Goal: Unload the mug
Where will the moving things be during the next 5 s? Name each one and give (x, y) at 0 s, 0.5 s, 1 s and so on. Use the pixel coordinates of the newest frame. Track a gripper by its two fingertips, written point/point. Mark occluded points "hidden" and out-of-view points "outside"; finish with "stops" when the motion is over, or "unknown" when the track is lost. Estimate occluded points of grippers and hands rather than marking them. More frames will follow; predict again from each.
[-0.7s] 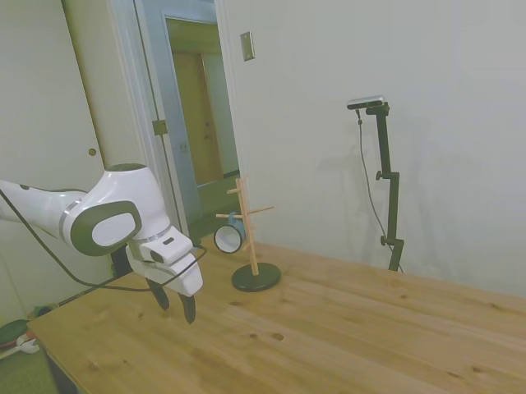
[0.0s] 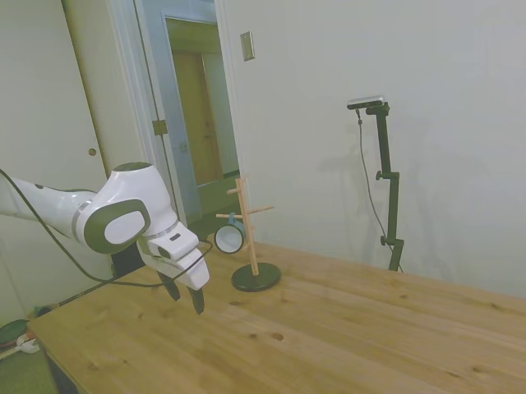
gripper: (200, 311)/(178, 299) (224, 281)/(202, 272) (230, 259)/(208, 256) (234, 242)/(212, 243) (229, 244)/(207, 246) (228, 244)/(206, 246) (237, 234)/(215, 236) (241, 233)/(219, 235) (239, 234)/(218, 236) (233, 234)/(219, 235) (228, 234)/(222, 235)

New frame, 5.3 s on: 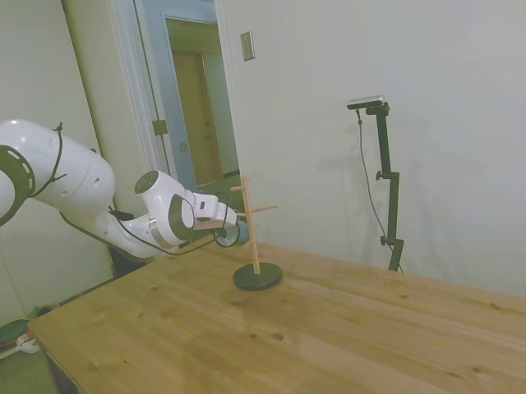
blue mug: (232, 231) (229, 229) (223, 226) (210, 232) (203, 246) (204, 260) (217, 282) (225, 300) stops
gripper: (225, 234)/(224, 234) (224, 232)/(224, 232) (216, 230)/(216, 230) (200, 233)/(200, 233) (192, 252)/(192, 252) (195, 265)/(195, 265) (208, 286)/(208, 286) (215, 300)/(215, 300) (219, 302)/(219, 302) (218, 302)/(216, 302) (224, 303)/(210, 301)

